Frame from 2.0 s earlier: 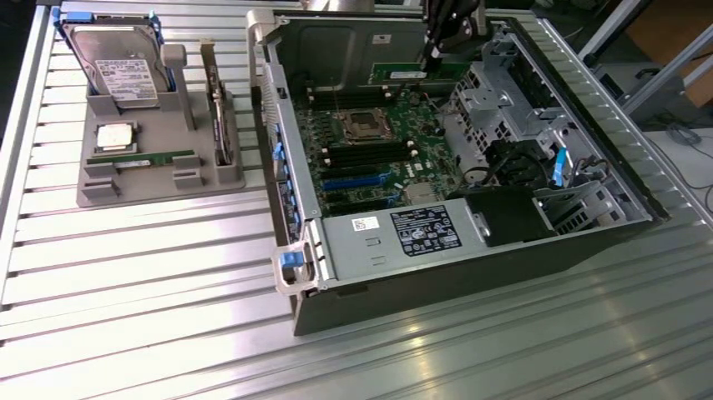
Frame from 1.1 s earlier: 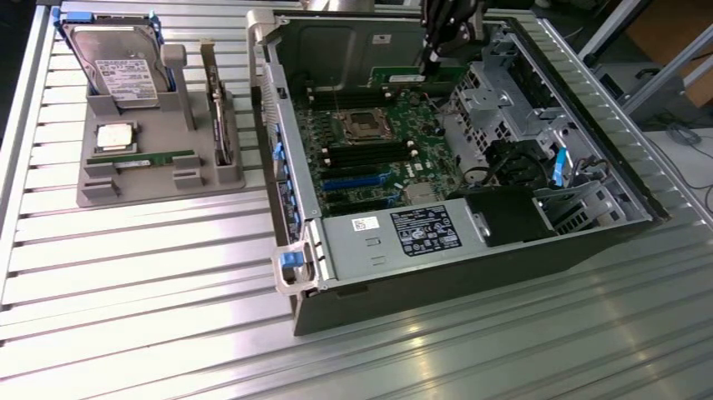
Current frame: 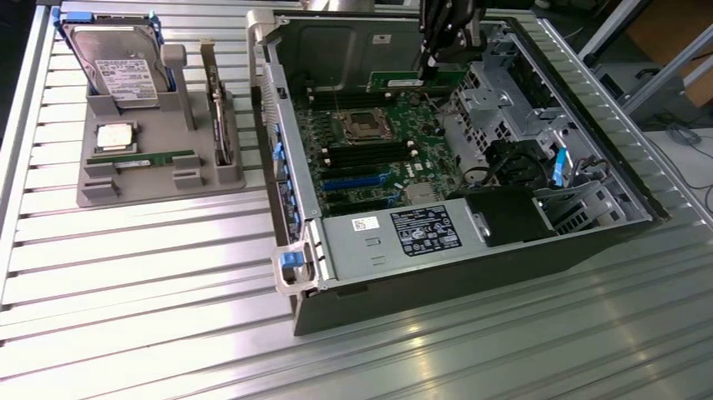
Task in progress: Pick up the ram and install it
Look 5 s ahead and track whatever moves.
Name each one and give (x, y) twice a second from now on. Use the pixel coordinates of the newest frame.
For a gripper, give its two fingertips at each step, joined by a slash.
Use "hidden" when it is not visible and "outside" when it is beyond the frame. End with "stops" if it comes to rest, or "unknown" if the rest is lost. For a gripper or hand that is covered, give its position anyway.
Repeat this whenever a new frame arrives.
green RAM stick: (418, 80) (417, 82) (416, 84) (416, 86) (414, 88) (413, 90) (412, 93) (412, 95) stops
black robot gripper: (427, 80)/(426, 76) (426, 82)/(425, 77) (425, 83)/(424, 79) (424, 86)/(423, 81) (423, 88)/(422, 84) (422, 90)/(421, 86) (421, 93)/(420, 88) (421, 95)/(420, 90) stops

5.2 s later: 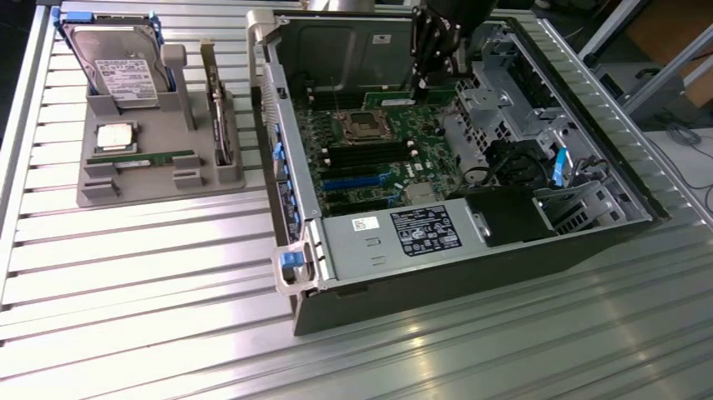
green RAM stick: (409, 100) (408, 101) (408, 103) (407, 105) (406, 106) (406, 108) (405, 110) (404, 111) stops
black robot gripper: (418, 100)/(417, 96) (417, 101)/(416, 97) (416, 103)/(415, 98) (415, 105)/(414, 100) (415, 106)/(413, 102) (414, 108)/(413, 104) (413, 110)/(412, 105) (412, 111)/(411, 106) stops

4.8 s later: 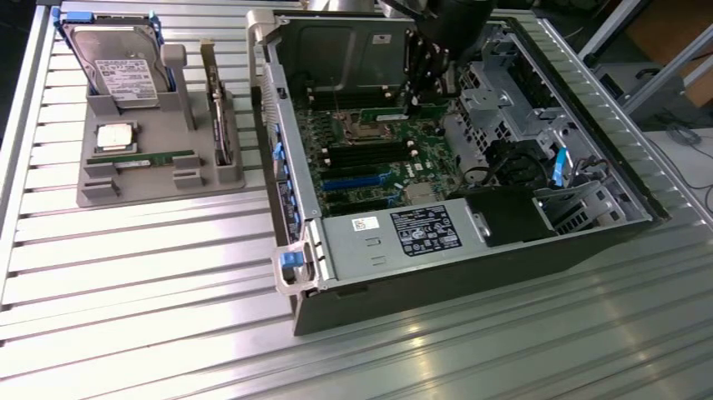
green RAM stick: (403, 114) (403, 116) (402, 117) (401, 119) (400, 120) (400, 122) (400, 123) (399, 126) stops
black robot gripper: (411, 114)/(410, 110) (410, 116)/(409, 111) (410, 117)/(409, 113) (409, 119)/(408, 114) (408, 120)/(407, 116) (407, 122)/(406, 118) (407, 124)/(405, 120) (406, 126)/(405, 121) stops

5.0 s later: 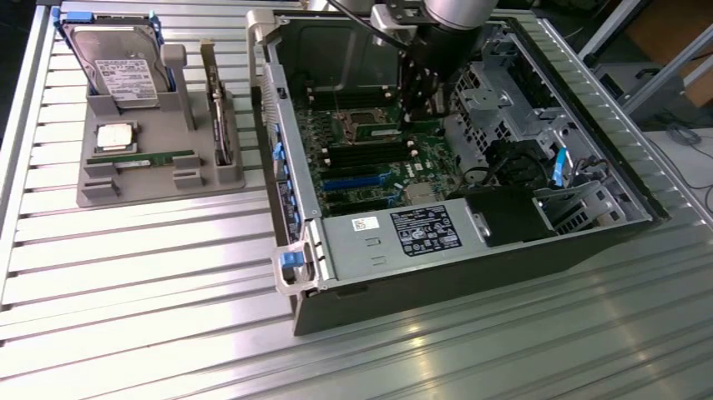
green RAM stick: (397, 130) (396, 132) (395, 133) (394, 135) (394, 136) (393, 137) (393, 138) (391, 139) (387, 141) (382, 142) (377, 144)
black robot gripper: (404, 130)/(403, 126) (404, 132)/(403, 127) (403, 133)/(402, 129) (402, 136)/(401, 131) (401, 137)/(400, 133) (401, 138)/(400, 134) (400, 139)/(399, 135) (399, 140)/(398, 136) (394, 142)/(393, 137) (390, 143)/(389, 138) (385, 144)/(384, 140)

